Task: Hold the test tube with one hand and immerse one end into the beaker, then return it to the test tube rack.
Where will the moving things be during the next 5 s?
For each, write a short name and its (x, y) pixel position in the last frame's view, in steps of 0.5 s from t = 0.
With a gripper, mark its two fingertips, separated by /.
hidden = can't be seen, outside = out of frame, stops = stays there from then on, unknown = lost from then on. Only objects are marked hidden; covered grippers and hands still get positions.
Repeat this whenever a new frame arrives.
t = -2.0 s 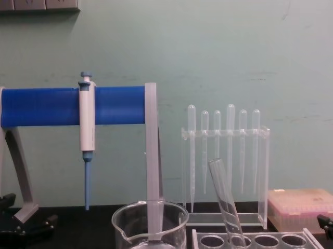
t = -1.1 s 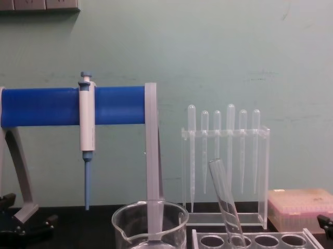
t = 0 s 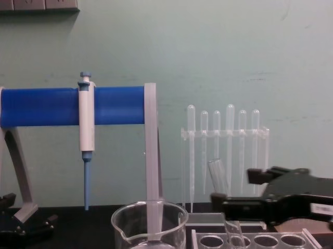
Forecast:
glass test tube: (234, 227) (234, 227) (234, 227) (234, 227) (235, 200) (237, 168) (237, 165) stops
robot's right gripper: (215, 204)/(248, 177) (192, 214)/(222, 188) (196, 202)/(221, 181) (209, 193)/(219, 184) (217, 152)/(225, 148) (222, 118)/(230, 115) stops

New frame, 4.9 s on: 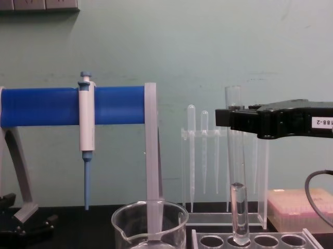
glass test tube: (237, 165) (237, 165) (237, 165) (237, 165) (237, 165) (225, 149) (191, 121) (162, 161) (147, 199) (150, 219) (150, 219)
robot's right gripper: (222, 119)/(230, 116) (222, 119)/(230, 116) (222, 119)/(230, 116) (222, 119)/(230, 116) (222, 119)/(230, 116) (221, 116)/(229, 113) (171, 73)/(181, 71) (128, 107)/(138, 104) (130, 158)/(141, 154) (135, 176)/(146, 171) (135, 175)/(145, 170)

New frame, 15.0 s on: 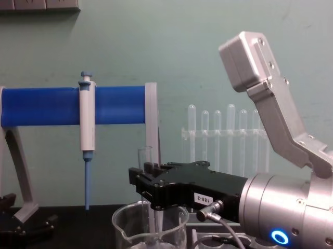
glass test tube: (150, 219) (150, 219) (149, 198) (182, 188) (215, 178) (247, 169) (243, 185) (239, 202) (235, 218) (235, 226) (235, 227)
robot's right gripper: (135, 175)/(145, 171) (135, 175)/(145, 171) (134, 150)/(144, 145) (151, 46)/(162, 45) (220, 65)/(231, 63) (231, 123)/(241, 119) (223, 134)/(233, 130) (222, 159)/(232, 155) (217, 175)/(227, 170) (214, 189)/(234, 180) (261, 208)/(301, 190)

